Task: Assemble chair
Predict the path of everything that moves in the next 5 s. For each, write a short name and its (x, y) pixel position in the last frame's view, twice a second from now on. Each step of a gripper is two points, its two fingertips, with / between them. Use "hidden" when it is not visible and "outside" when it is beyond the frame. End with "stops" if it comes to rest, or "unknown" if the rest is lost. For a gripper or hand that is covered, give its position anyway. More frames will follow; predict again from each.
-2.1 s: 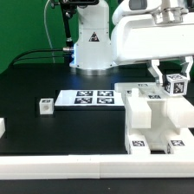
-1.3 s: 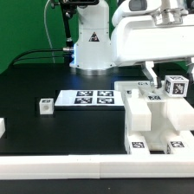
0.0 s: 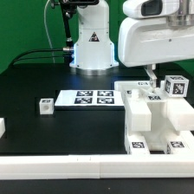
gripper: (161, 86)/outside (164, 86)/(191, 83) (170, 85)/(186, 84) (170, 84)/(187, 85) (171, 84)/(185, 86) (175, 84)/(185, 87) (170, 82)/(192, 90) (160, 84)/outside (158, 88)/outside (169, 87)/(185, 87) (170, 86)/(184, 88)

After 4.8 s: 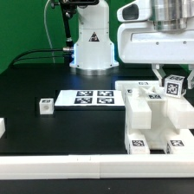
gripper: (169, 87)/(185, 88) (171, 86)/(184, 88) (172, 86)/(181, 90) (171, 85)/(184, 91) (160, 87)/outside (157, 92)/(192, 87) (165, 91)/(185, 89) (168, 90)/(184, 90) (169, 89)/(183, 91) (173, 87)/(184, 91) (172, 88)/(178, 93)

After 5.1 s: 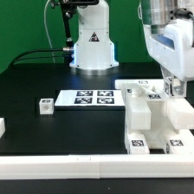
gripper: (172, 88)/(177, 93) (169, 86)/(182, 96) (158, 87)/(192, 92) (155, 92)/(192, 89) (166, 91)/(184, 91) (168, 90)/(182, 92) (169, 90)/(181, 93) (172, 89)/(179, 93) (173, 89)/(178, 94) (167, 89)/(187, 97) (161, 91)/outside

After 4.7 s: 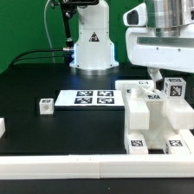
white chair assembly: (156, 117) (156, 117) (156, 117) (157, 117) (157, 118) (156, 118) (155, 117) (153, 117) (150, 116) stops
gripper: (164, 90)/(192, 96) (159, 90)/outside (157, 92)/outside (168, 91)/(184, 91) (168, 91)/(183, 93) (170, 91)/(180, 94) (173, 91)/(177, 95) (178, 91)/(177, 96) (179, 89)/(177, 99) (167, 84)/(168, 95) (160, 80)/(163, 88)

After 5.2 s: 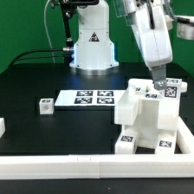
gripper: (155, 80)/(161, 88) (121, 75)/(140, 77) (113, 78)/(143, 75) (72, 84)/(106, 79) (65, 90)/(98, 85) (47, 93)/(77, 90) (31, 93)/(60, 90) (25, 94)/(55, 93) (26, 100)/(53, 102) (30, 101)/(58, 100) (31, 102)/(59, 100)

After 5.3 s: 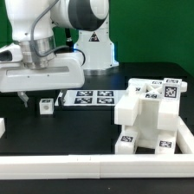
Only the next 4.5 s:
white cube nut with tags: (46, 106) (46, 106) (48, 107) (50, 107) (50, 108) (51, 108) (52, 107) (51, 107) stops
gripper: (31, 106)/(58, 105) (35, 107)/(57, 106) (41, 107)/(52, 106) (43, 110)/(53, 106) (43, 111)/(51, 106) (49, 112)/(50, 107) (49, 112)/(45, 106) (51, 111)/(43, 106) (50, 110)/(41, 106) (50, 114)/(36, 101)

